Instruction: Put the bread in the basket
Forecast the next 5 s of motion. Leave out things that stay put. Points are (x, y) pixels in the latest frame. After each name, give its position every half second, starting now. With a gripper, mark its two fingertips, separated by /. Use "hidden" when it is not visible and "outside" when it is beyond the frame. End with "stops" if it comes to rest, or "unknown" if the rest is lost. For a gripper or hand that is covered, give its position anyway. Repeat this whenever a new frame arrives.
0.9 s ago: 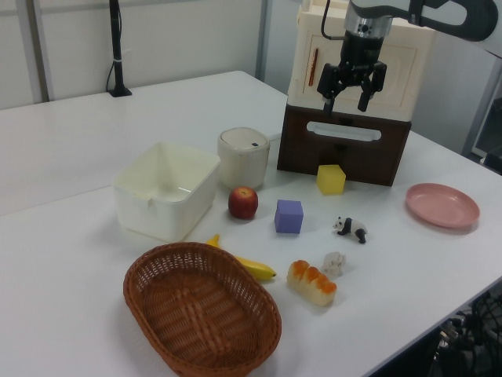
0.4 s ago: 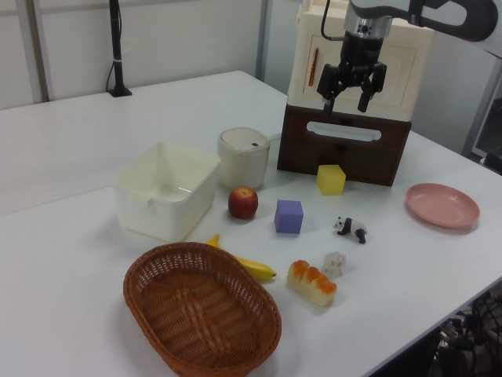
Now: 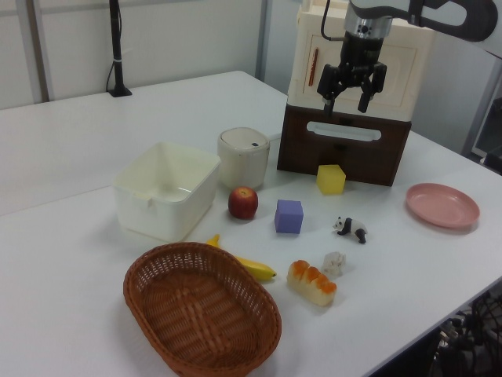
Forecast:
gripper: (361, 112)/(329, 115) (354, 127)/(323, 132) (352, 172)/(322, 182) (356, 203)/(328, 215) (349, 216)/(322, 229) (337, 235)/(310, 251) (320, 246)/(295, 262) (314, 261)/(288, 279) (315, 263)/(290, 282) (318, 269)/(294, 289) (324, 268)/(299, 288)

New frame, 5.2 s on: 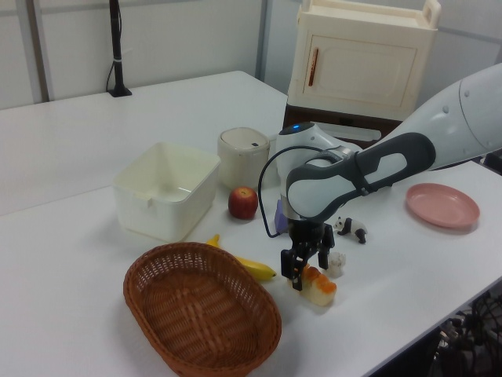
bread roll: (311, 284) (313, 282) (303, 266) (289, 223) (260, 231) (235, 263) (226, 277) (222, 289) stops
gripper: (323, 269)/(299, 288) (318, 276)/(304, 289) (304, 266)/(300, 269) (293, 213)/(289, 215) (258, 228)/(254, 230) (234, 259)/(230, 262) (244, 242)/(214, 261) (253, 227)/(220, 244) (322, 152)/(288, 163) (354, 131)/(320, 139) (366, 129)/(332, 136)

